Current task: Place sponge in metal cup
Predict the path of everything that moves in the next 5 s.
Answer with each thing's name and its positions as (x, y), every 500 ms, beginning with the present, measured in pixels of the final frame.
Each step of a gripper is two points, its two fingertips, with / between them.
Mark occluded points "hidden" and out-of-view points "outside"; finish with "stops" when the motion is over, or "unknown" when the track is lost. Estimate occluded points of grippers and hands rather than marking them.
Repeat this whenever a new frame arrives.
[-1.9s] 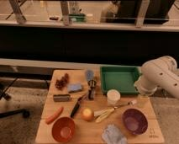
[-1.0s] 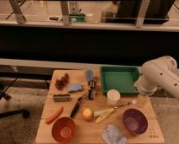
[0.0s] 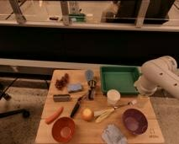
robot's right gripper: (141, 105)/(135, 85) (141, 105)/(135, 85) (137, 105)/(132, 85) (131, 106)/(125, 86) (125, 107)/(118, 87) (117, 109)/(112, 88) (109, 111)/(104, 90) (99, 111)/(96, 90) (93, 109)/(91, 88) (85, 106)/(84, 86) (79, 102)/(78, 83)

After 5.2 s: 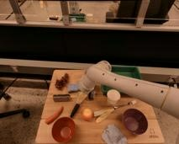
robot's right gripper: (77, 101)/(76, 82) (73, 100)/(72, 82) (70, 98)/(68, 80) (70, 94)/(68, 77) (71, 94)/(69, 78) (71, 94)/(69, 79) (73, 93)/(72, 78) (75, 95)/(73, 81) (74, 92)/(73, 85) (73, 87)/(73, 86) (74, 85)/(74, 84)

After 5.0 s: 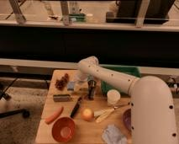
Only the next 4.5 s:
blue sponge: (75, 87) (77, 84) (77, 84) (84, 79) (87, 78) (88, 79) (90, 80) (91, 82) stops
robot's right gripper: (74, 85)/(74, 84) (76, 83)/(76, 82) (76, 83)/(76, 82) (84, 78)/(84, 77) (87, 77)/(87, 76) (88, 78)/(88, 77) (90, 78)/(90, 77) (91, 80)/(91, 79) (90, 84)/(90, 78) (91, 88)/(90, 74)

